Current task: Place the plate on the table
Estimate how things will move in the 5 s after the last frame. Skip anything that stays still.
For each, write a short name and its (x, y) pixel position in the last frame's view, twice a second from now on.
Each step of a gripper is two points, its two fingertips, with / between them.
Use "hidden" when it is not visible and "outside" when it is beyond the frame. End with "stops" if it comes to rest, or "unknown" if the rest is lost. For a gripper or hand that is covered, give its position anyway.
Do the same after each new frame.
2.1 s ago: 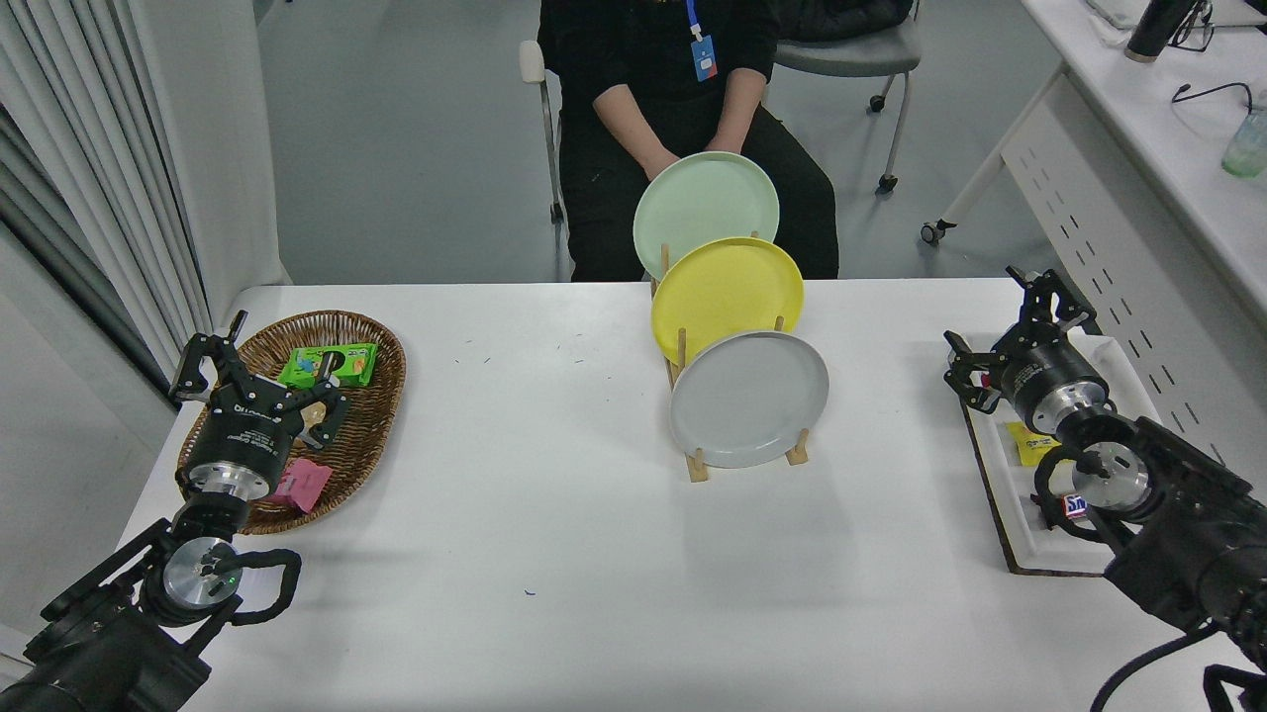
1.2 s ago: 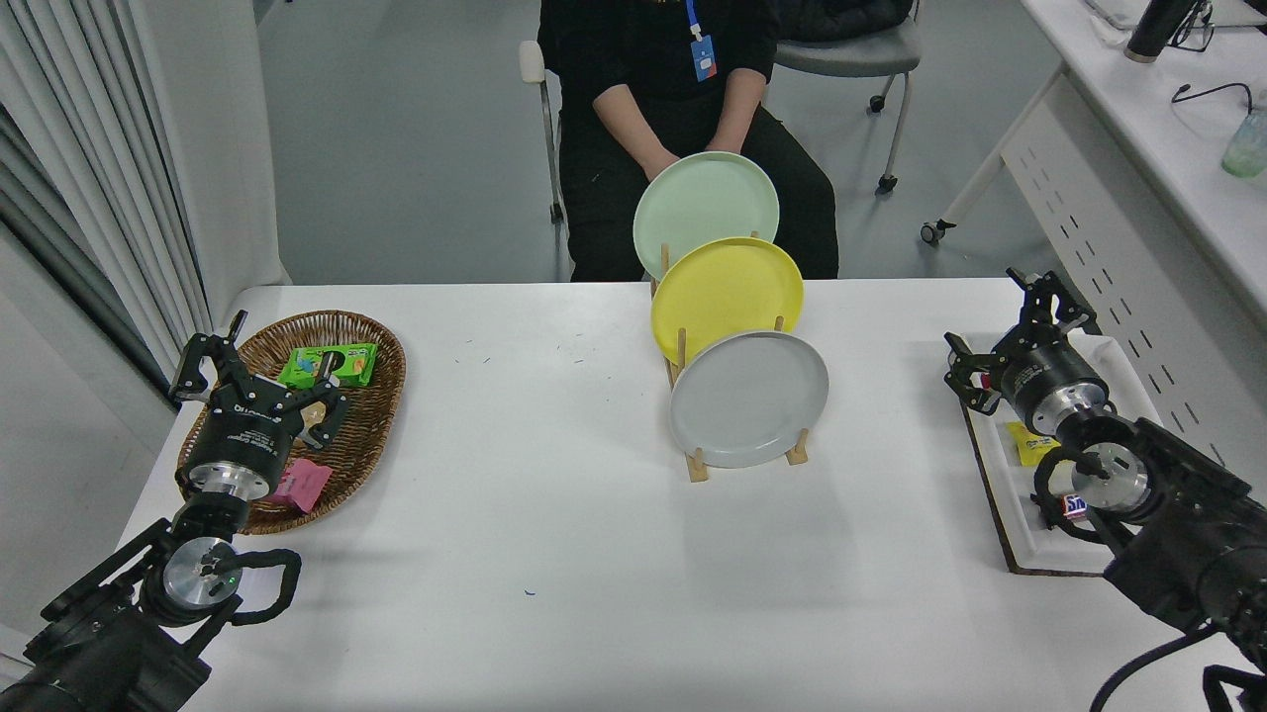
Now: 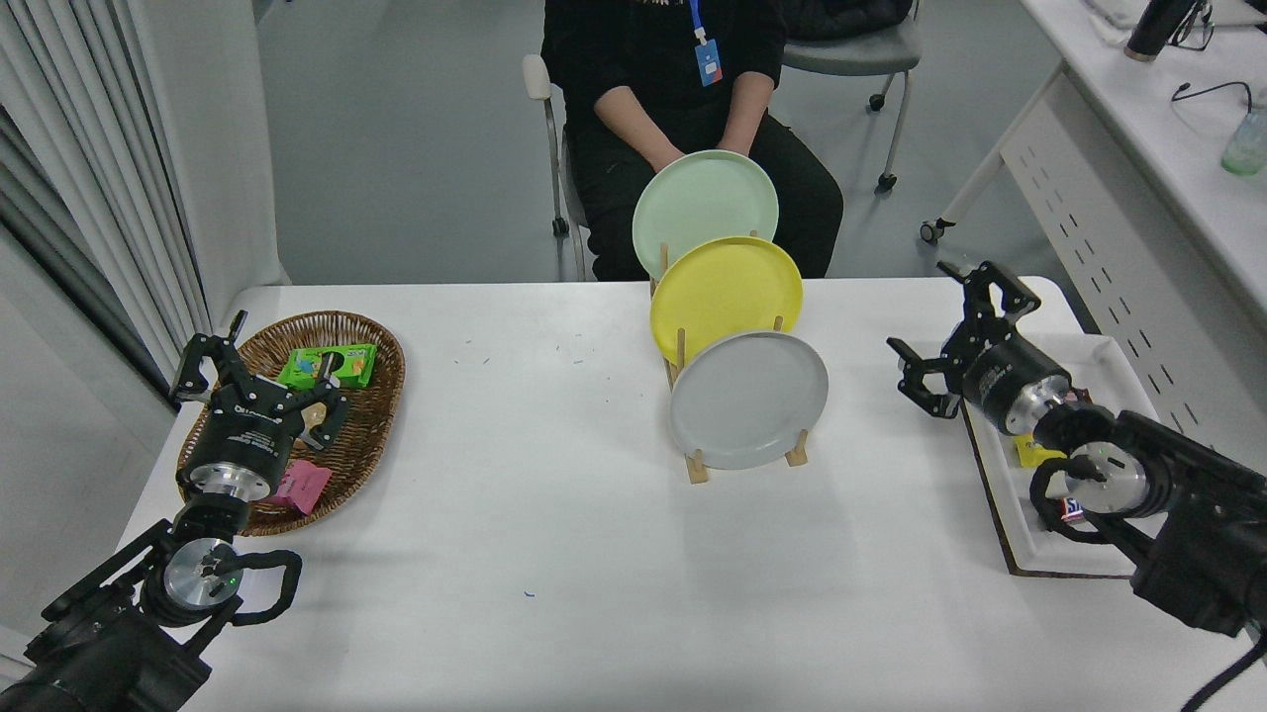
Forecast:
robot's right gripper: (954, 262)/(906, 329) (910, 321)/(864, 390) (889, 334)/(840, 400) (842, 326)/(794, 391) (820, 291)/(775, 358) (825, 287)/(784, 356) (823, 296)/(788, 355) (791, 309)/(763, 360) (774, 314)/(749, 361) (777, 312)/(754, 357) (786, 309)/(766, 348)

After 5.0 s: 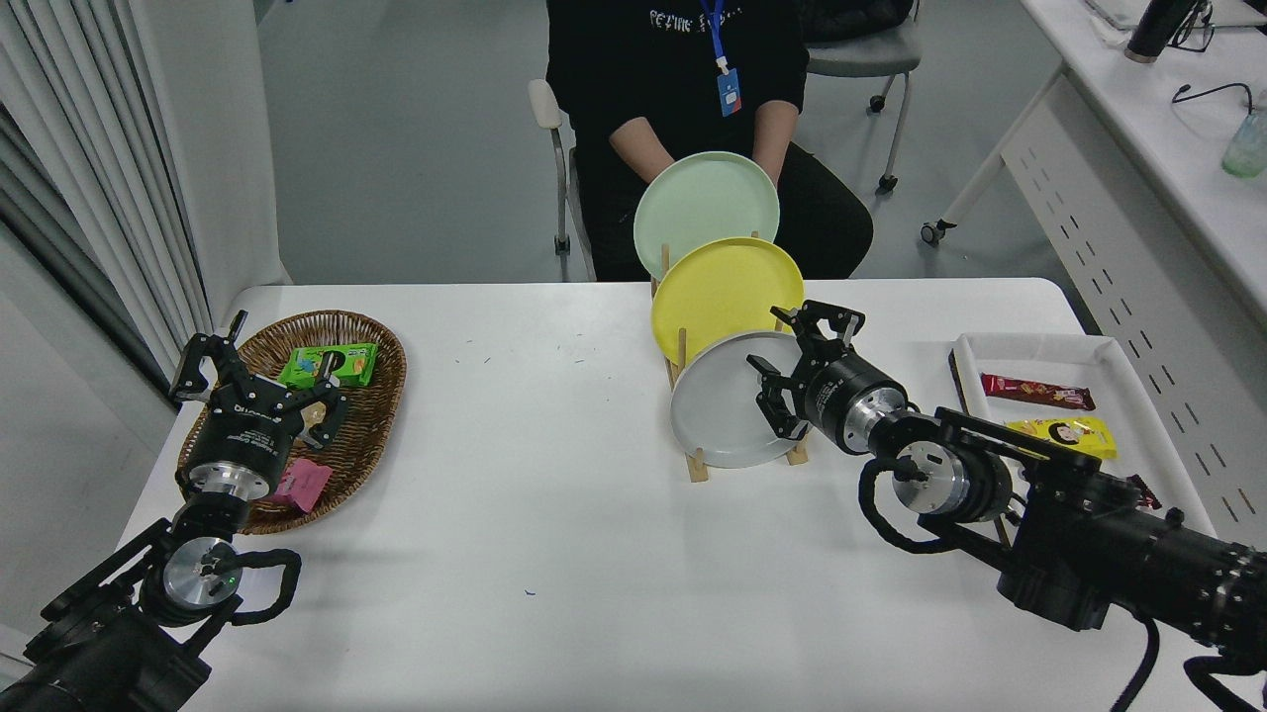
grey plate: (750, 400) (750, 400) (750, 400) (750, 400) (748, 399) (747, 396) (740, 386) (743, 375) (749, 364) (747, 362) (730, 359)
robot's right gripper: (786, 309)/(766, 348) (786, 311)/(770, 343) (785, 312)/(770, 340) (782, 311)/(772, 333) (781, 315)/(774, 328) (781, 316)/(777, 324) (782, 318)/(781, 321) (790, 315)/(790, 315) (803, 303)/(803, 303) (801, 303)/(801, 303) (788, 299)/(788, 299)

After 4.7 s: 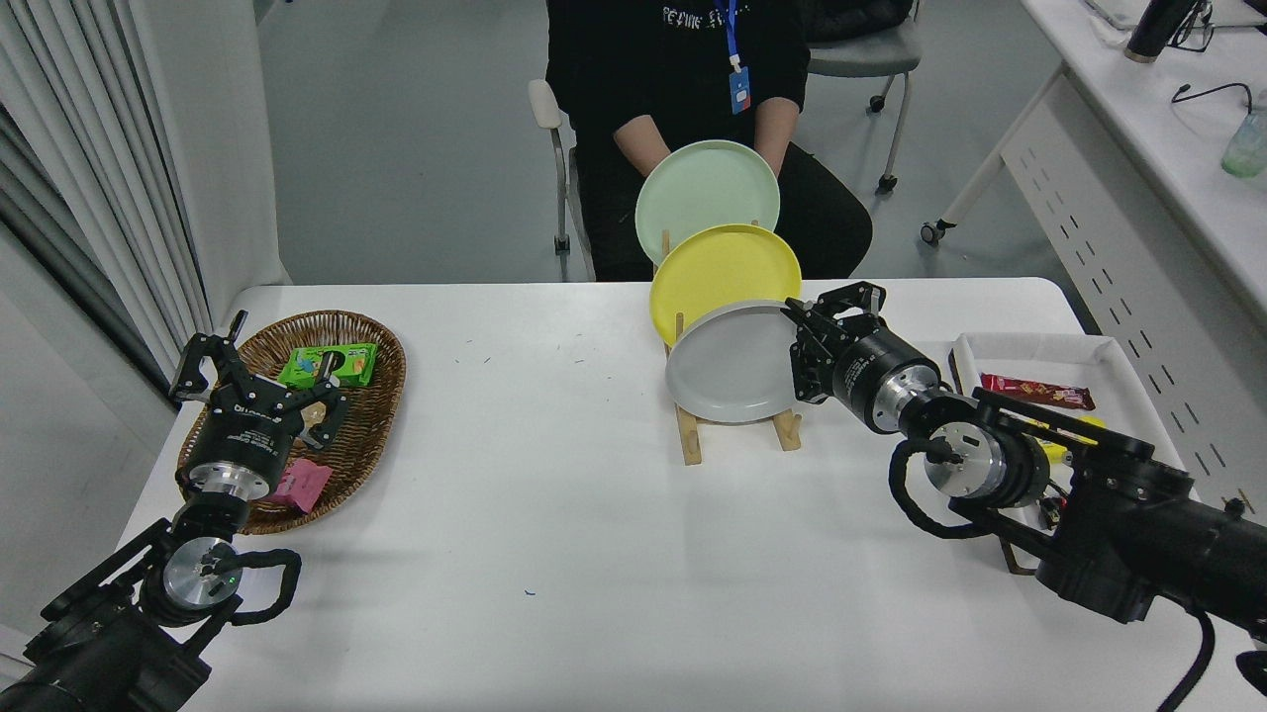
grey plate: (742, 362) (723, 358) (709, 343) (684, 337) (653, 322) (625, 293) (615, 294) (592, 394) (576, 463) (545, 481) (546, 508)
robot's right gripper: (799, 301)/(799, 301) (781, 296)/(781, 296) (773, 281)/(773, 281) (763, 261)/(763, 261) (723, 263)/(723, 263) (697, 210)/(697, 210) (686, 220)/(686, 220) (651, 325)/(651, 325) (649, 390)/(649, 390) (626, 408)/(626, 408) (629, 450)/(629, 450)

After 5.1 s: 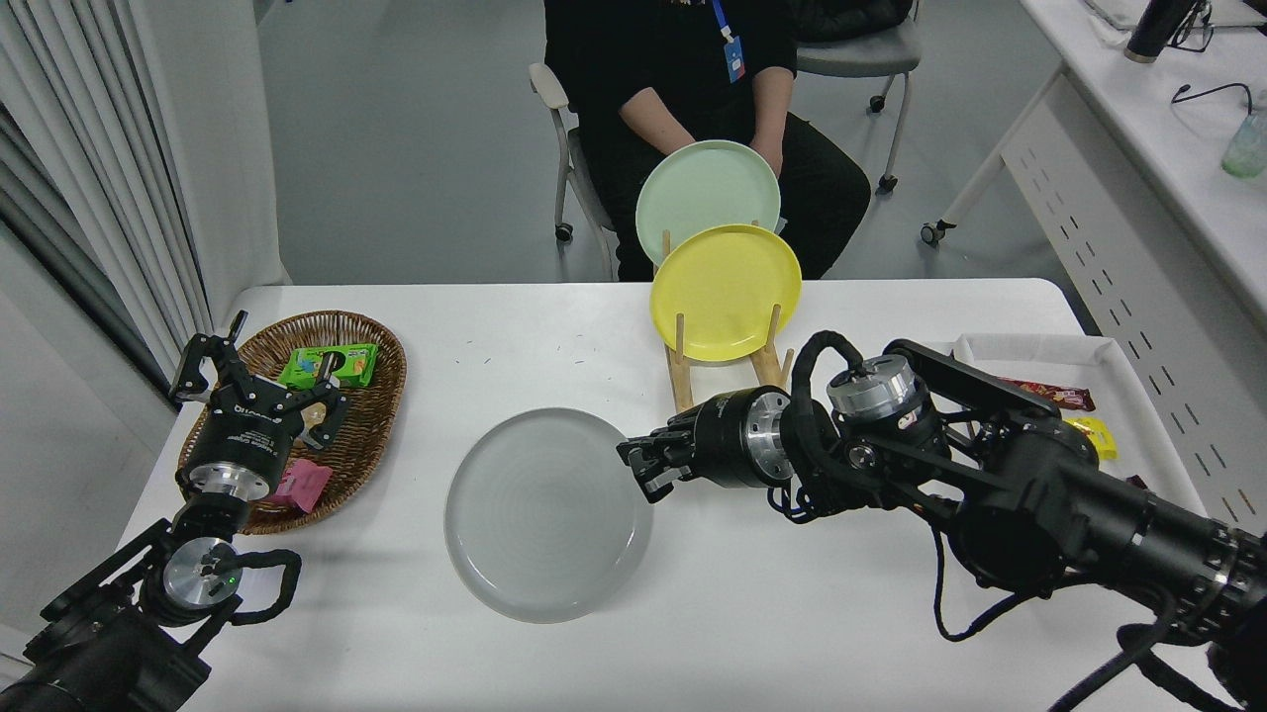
grey plate: (548, 514) (570, 535) (595, 558) (600, 578) (599, 595) (587, 605) (577, 608) stops
robot's right gripper: (633, 457)/(633, 457) (655, 493)/(655, 493) (684, 521)/(684, 521) (685, 545)/(685, 545) (685, 575)/(685, 575) (679, 585)/(679, 585) (684, 586)/(677, 589) (701, 576)/(656, 595) (707, 542)/(645, 565) (691, 500)/(628, 524) (661, 367)/(598, 417)

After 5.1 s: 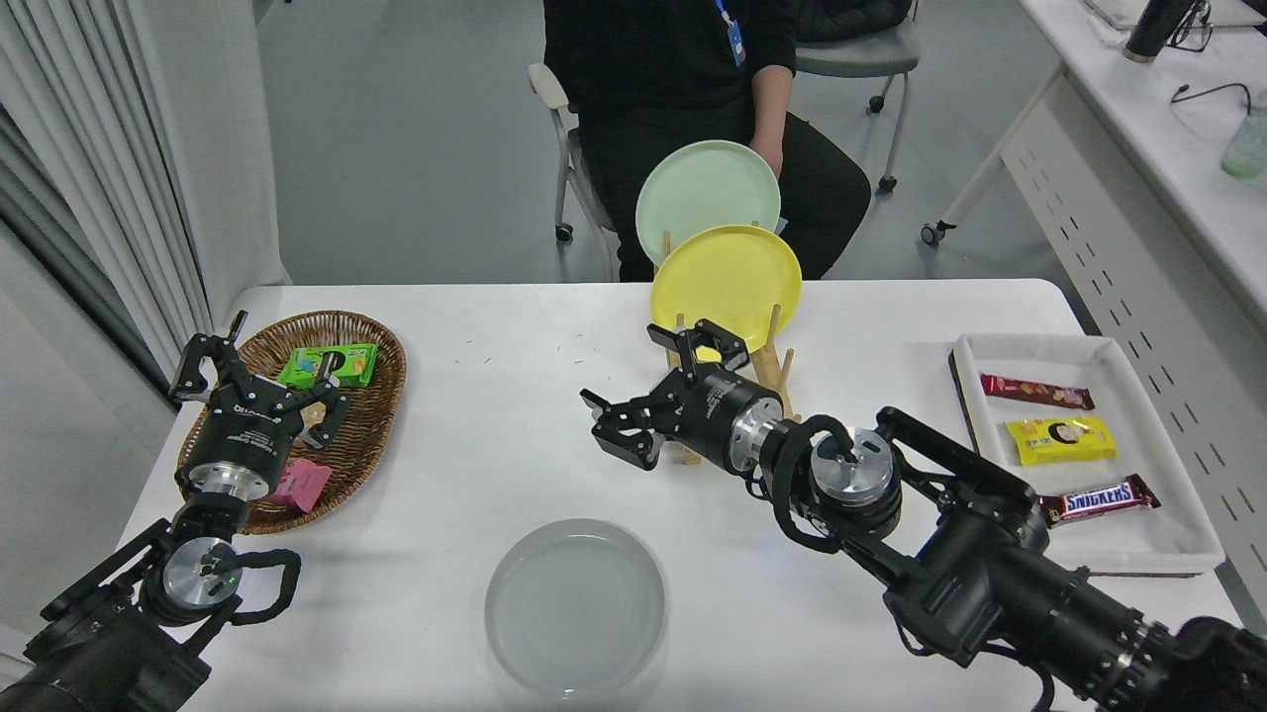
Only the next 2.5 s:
robot's right gripper: (654, 336)/(593, 394) (678, 265)/(623, 336) (795, 201)/(743, 274) (926, 186)/(865, 251) (971, 232)/(909, 291) (974, 257)/(913, 315)

